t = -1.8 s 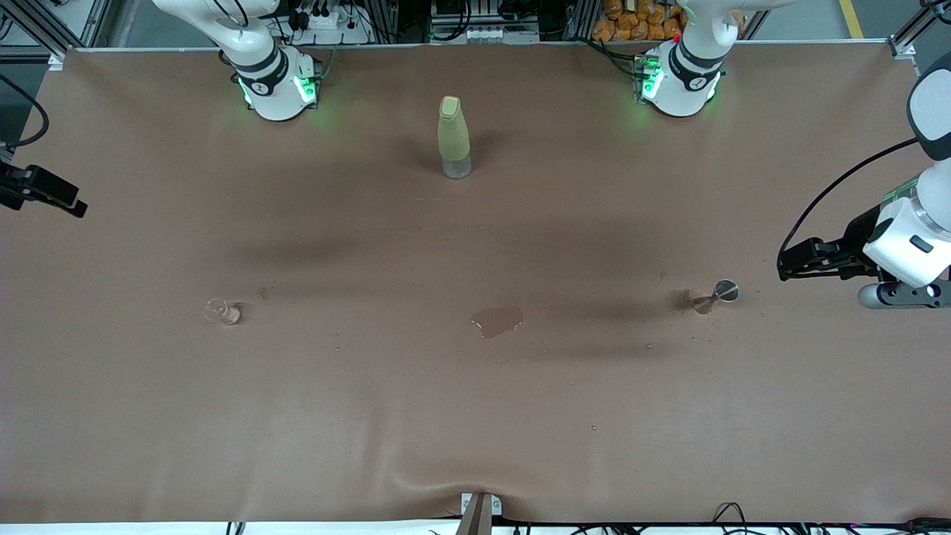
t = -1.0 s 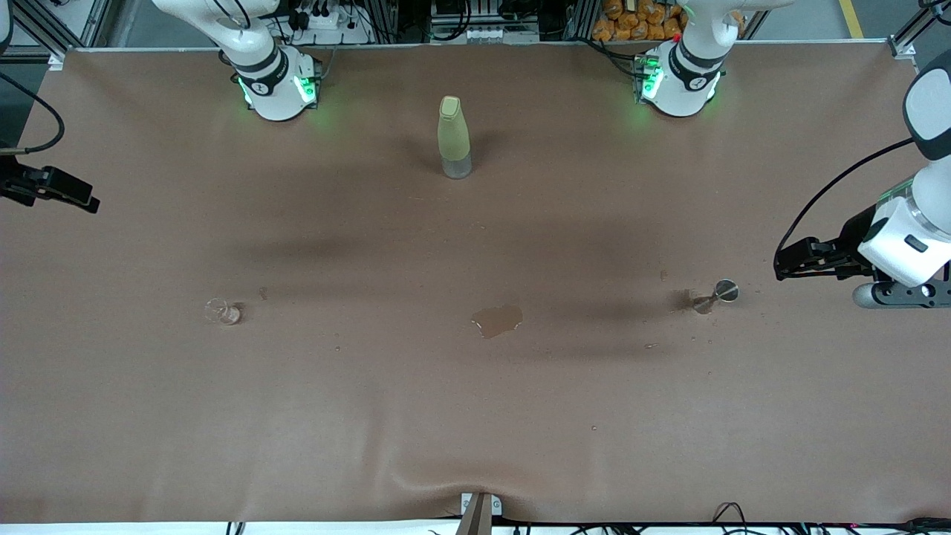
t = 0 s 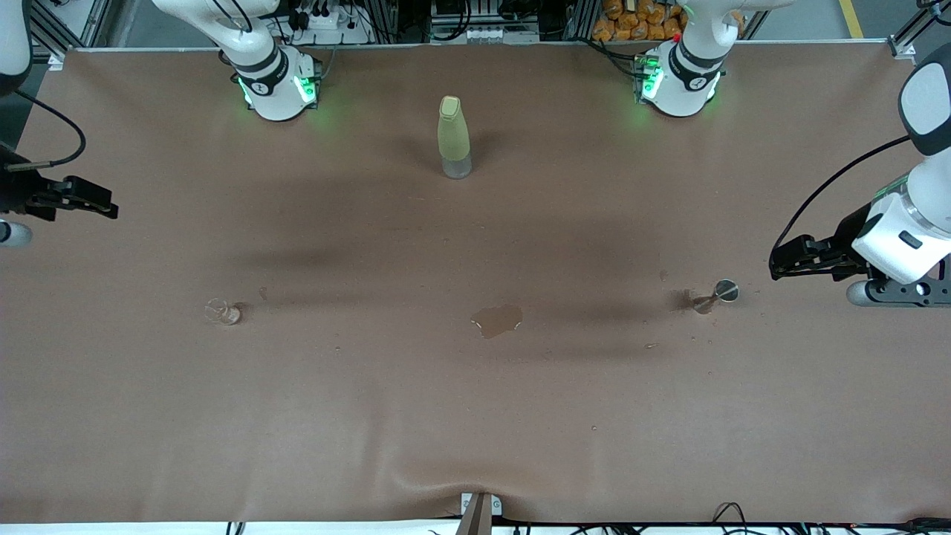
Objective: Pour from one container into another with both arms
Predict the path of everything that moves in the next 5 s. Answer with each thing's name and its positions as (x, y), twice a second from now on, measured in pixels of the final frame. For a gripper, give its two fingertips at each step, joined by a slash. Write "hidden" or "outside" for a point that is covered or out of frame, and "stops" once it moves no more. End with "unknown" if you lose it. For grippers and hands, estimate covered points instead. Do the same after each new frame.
robot's left gripper: (775, 275)/(831, 276) (777, 270)/(835, 282) (798, 262)/(853, 292) (803, 266)/(836, 313) (782, 277)/(792, 327) (765, 268)/(765, 312) (741, 272)/(737, 313) (729, 272)/(724, 311) (720, 274)/(716, 312) (715, 279)/(712, 313) (712, 284)/(709, 309)
robot's right gripper: (56, 215)/(114, 213) (89, 257)/(134, 237) (109, 281)/(141, 250) (126, 296)/(145, 260) (147, 304)/(159, 263) (170, 313)/(180, 272) (188, 322)/(199, 283) (204, 332)/(216, 294) (215, 334)/(226, 296) (221, 331)/(230, 298) (225, 325)/(231, 305)

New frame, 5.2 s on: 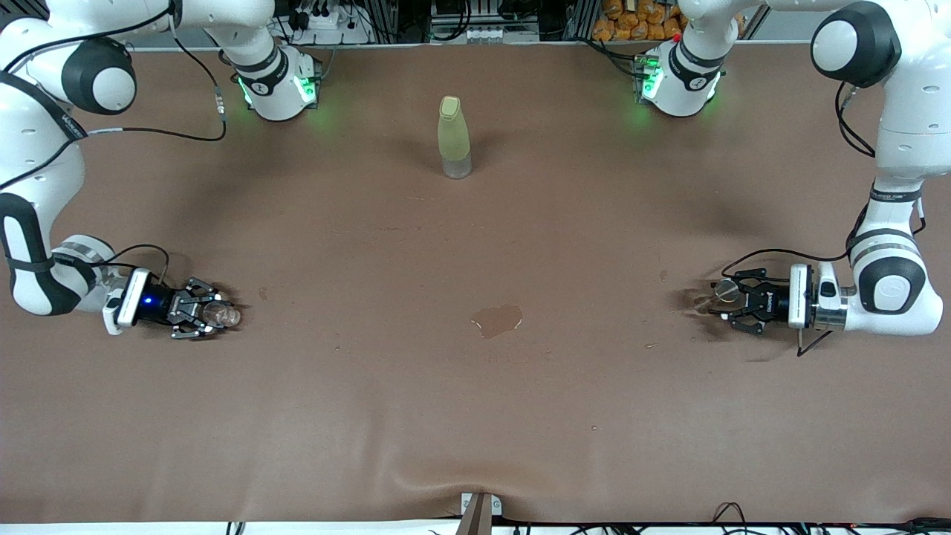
small clear glass: (223, 315) (216, 329) (242, 338) (260, 334) (285, 302) (328, 282) (370, 267) (380, 263) (385, 262) (389, 262) (395, 261)
metal jigger: (716, 297) (716, 299) (716, 299) (716, 300) (715, 303) (690, 311) (633, 325) (576, 328) (521, 319) (466, 309) (429, 302)
robot's left gripper: (711, 286)/(709, 311) (707, 290)/(705, 312) (707, 291)/(705, 312) (707, 291)/(706, 312) (708, 299)/(707, 308) (681, 308)/(681, 317) (623, 325)/(623, 335) (552, 331)/(552, 341) (474, 319)/(475, 329) (432, 303)/(432, 312) (421, 305)/(422, 315)
robot's right gripper: (225, 327)/(231, 307) (215, 341)/(221, 319) (248, 352)/(252, 328) (269, 348)/(272, 322) (295, 317)/(300, 291) (343, 297)/(349, 272) (389, 278)/(395, 254) (386, 278)/(394, 254) (405, 274)/(413, 250) stops

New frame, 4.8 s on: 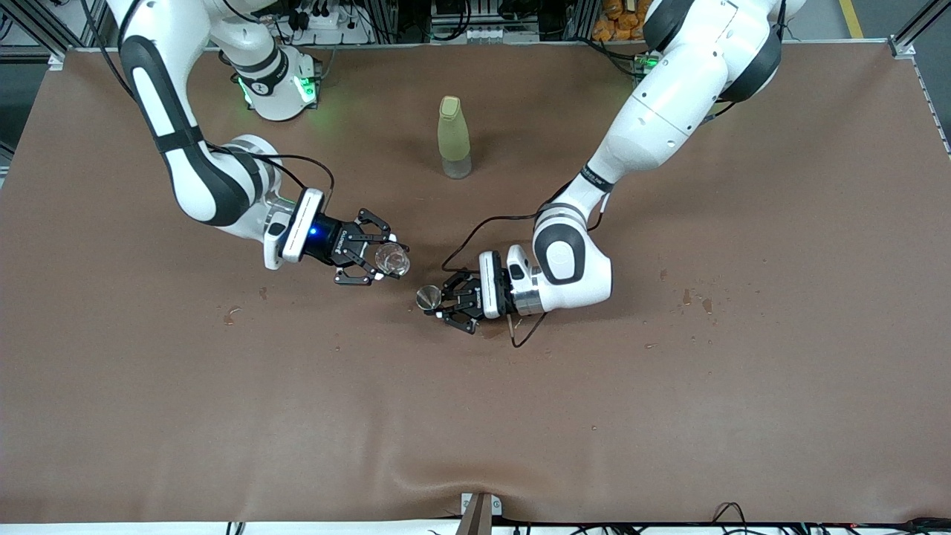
small clear glass: (392, 262) (401, 261) (410, 260) (416, 260) (417, 261) (419, 262) (420, 262) (419, 264) stops
metal jigger: (431, 303) (426, 300) (422, 296) (419, 294) stops
robot's right gripper: (403, 276)/(411, 251) (412, 272)/(420, 248) (421, 278)/(429, 253) (428, 274)/(436, 249) (429, 274)/(436, 250) (429, 274)/(436, 251) (433, 270)/(440, 248) (432, 271)/(438, 250) (425, 276)/(431, 256) stops

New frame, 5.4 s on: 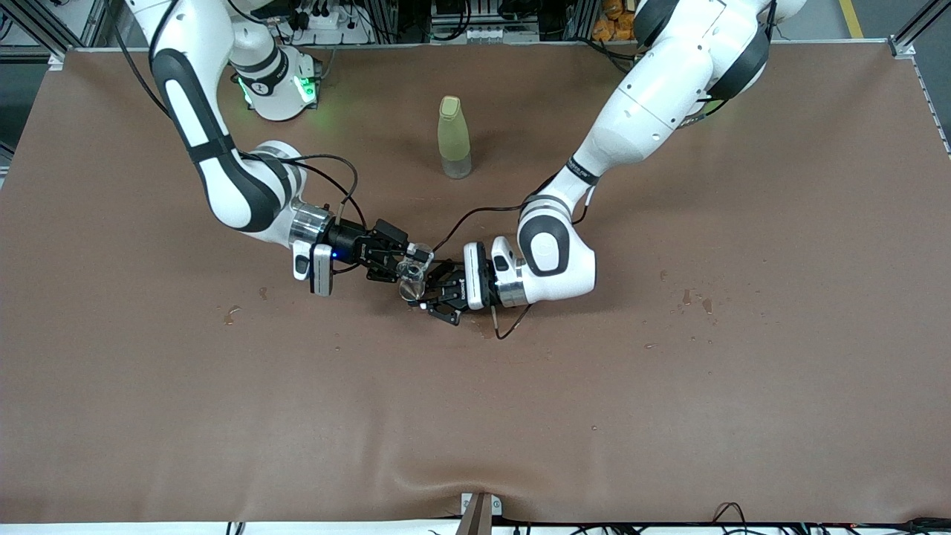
small clear glass: (415, 267) (415, 266) (415, 265) (416, 263) (415, 263) (413, 266) (409, 270) (360, 277) (271, 283) (215, 287) (203, 292)
metal jigger: (415, 293) (415, 293) (415, 293) (415, 293) (415, 293) (414, 292) (414, 292) (427, 306) (473, 322) (549, 317) (634, 304)
robot's left gripper: (407, 294)/(407, 303) (407, 293)/(407, 303) (407, 293)/(407, 303) (407, 293)/(407, 303) (407, 293)/(407, 303) (406, 293)/(406, 302) (406, 293)/(406, 302) (410, 300)/(410, 309) (460, 328)/(461, 338) (533, 318)/(534, 328) (627, 304)/(627, 314)
robot's right gripper: (426, 275)/(431, 259) (427, 274)/(430, 261) (428, 272)/(430, 262) (428, 271)/(430, 264) (427, 272)/(428, 267) (425, 272)/(424, 272) (421, 276)/(419, 277) (392, 284)/(391, 275) (281, 302)/(285, 278) (217, 301)/(221, 277) (214, 301)/(220, 281)

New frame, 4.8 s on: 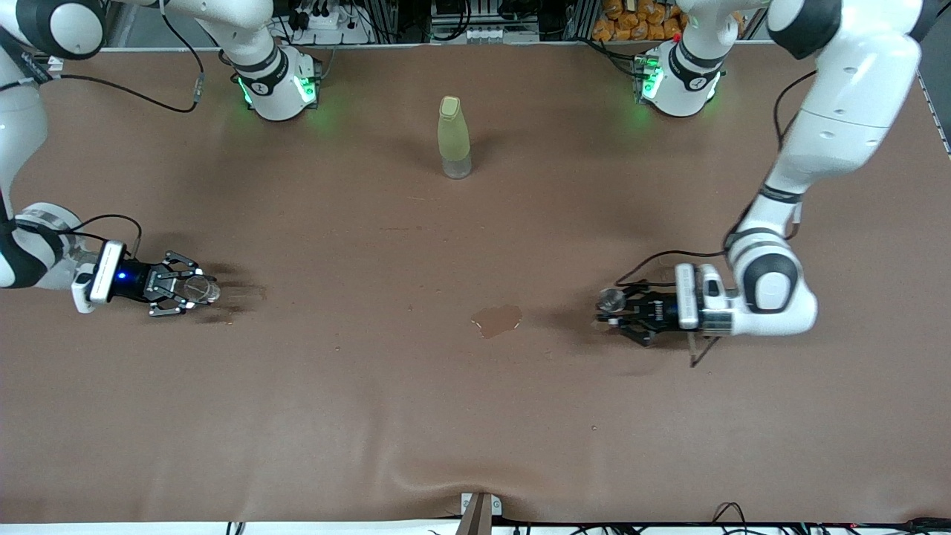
metal jigger: (606, 306) (683, 300) (709, 295) (724, 290) stops
robot's left gripper: (593, 309)/(593, 318) (671, 300)/(672, 309) (720, 293)/(722, 302) (713, 288)/(715, 297) (711, 287)/(712, 296) (712, 281)/(715, 302) (736, 267)/(739, 294) (788, 278)/(791, 307) (797, 280)/(800, 315) (794, 264)/(799, 316) (796, 278)/(824, 315)
robot's right gripper: (208, 302)/(214, 281) (212, 308)/(218, 288) (206, 310)/(214, 285) (178, 312)/(189, 273) (119, 329)/(127, 284) (85, 336)/(98, 291) (86, 318)/(114, 278) (74, 265)/(119, 242) (43, 240)/(93, 240) (40, 226)/(96, 229) (38, 224)/(94, 228)

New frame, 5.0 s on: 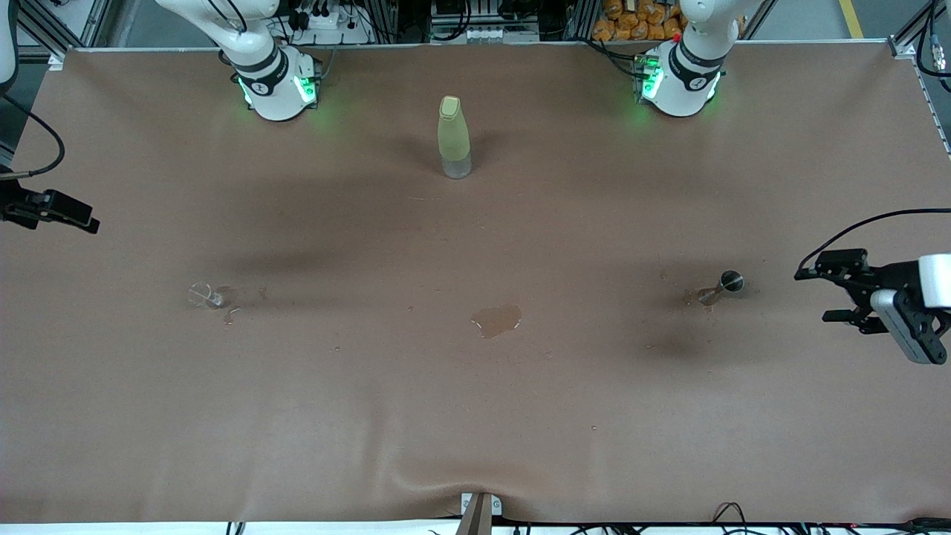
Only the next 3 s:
robot's left gripper: (797, 277)/(823, 315) (780, 302)/(827, 313) (770, 307)/(825, 309) (787, 318)/(842, 312) (806, 309)/(861, 301) (776, 287)/(832, 281) (793, 292)/(848, 284)

